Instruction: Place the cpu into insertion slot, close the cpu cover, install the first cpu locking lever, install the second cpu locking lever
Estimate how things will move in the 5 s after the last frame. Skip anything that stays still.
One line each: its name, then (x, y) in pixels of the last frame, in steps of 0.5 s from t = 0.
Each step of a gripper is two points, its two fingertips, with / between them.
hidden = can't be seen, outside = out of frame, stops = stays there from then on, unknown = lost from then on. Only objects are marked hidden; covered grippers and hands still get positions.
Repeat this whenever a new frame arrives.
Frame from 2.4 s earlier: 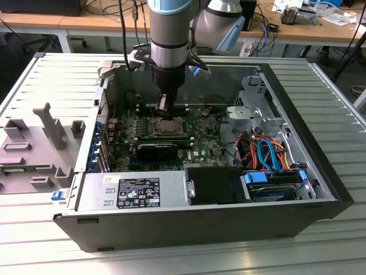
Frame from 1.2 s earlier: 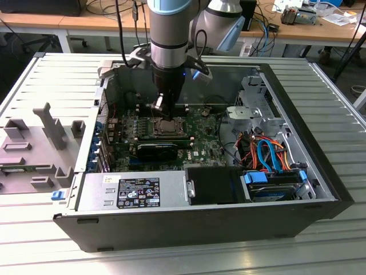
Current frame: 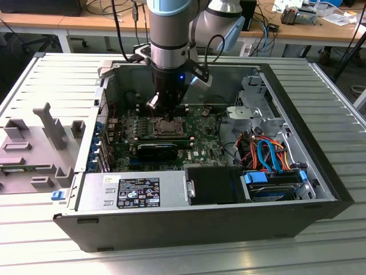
gripper: (169, 120)/(169, 120) (169, 121)/(169, 121) (169, 121)/(169, 121) (169, 121)/(169, 121) (169, 121)/(169, 121) (169, 121)/(169, 121) (169, 122)/(169, 122) (169, 122)/(169, 122) (169, 122)/(169, 122) (169, 122)/(169, 122) (160, 120)/(159, 120)

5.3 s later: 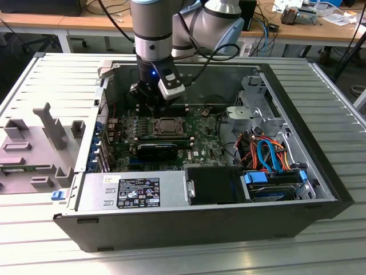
metal CPU locking lever: (152, 111) (152, 111) (152, 111) (152, 111) (152, 111) (152, 111) (152, 110) (153, 110) (155, 110) (161, 110) (162, 111)
gripper: (158, 117)/(158, 117) (154, 116)/(154, 116) (151, 115)/(150, 115) (147, 113)/(146, 113) (145, 110)/(144, 110) (144, 108)/(143, 108) (144, 106)/(144, 106) (147, 105)/(147, 105) (151, 105)/(150, 105) stops

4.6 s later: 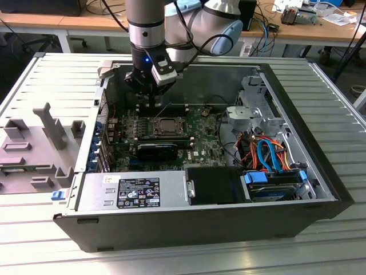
gripper: (153, 105)/(153, 105) (153, 107)/(153, 107) (153, 108)/(153, 108) (154, 110)/(154, 110) (156, 111)/(156, 111) (158, 112)/(158, 112) (159, 112)/(158, 112) (159, 113)/(159, 113) (160, 113)/(159, 113) (161, 114)/(161, 114) (164, 115)/(163, 115)

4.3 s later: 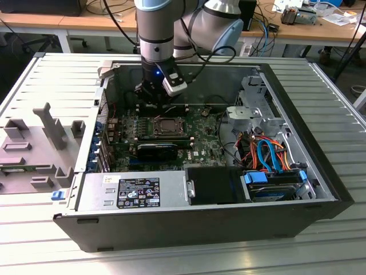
gripper: (161, 114)/(161, 114) (162, 114)/(162, 114) (165, 115)/(165, 115) (168, 115)/(168, 115) (171, 117)/(170, 117) (172, 118)/(172, 118) (172, 118)/(172, 118) stops

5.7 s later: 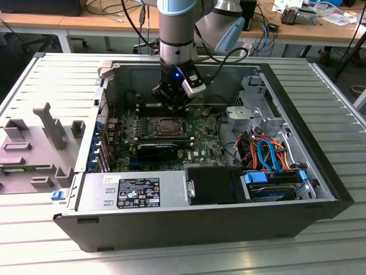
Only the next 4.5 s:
gripper: (175, 115)/(175, 115) (175, 115)/(175, 115) (176, 120)/(175, 120) (176, 124)/(176, 124) (176, 123)/(176, 123) (177, 117)/(176, 117) stops

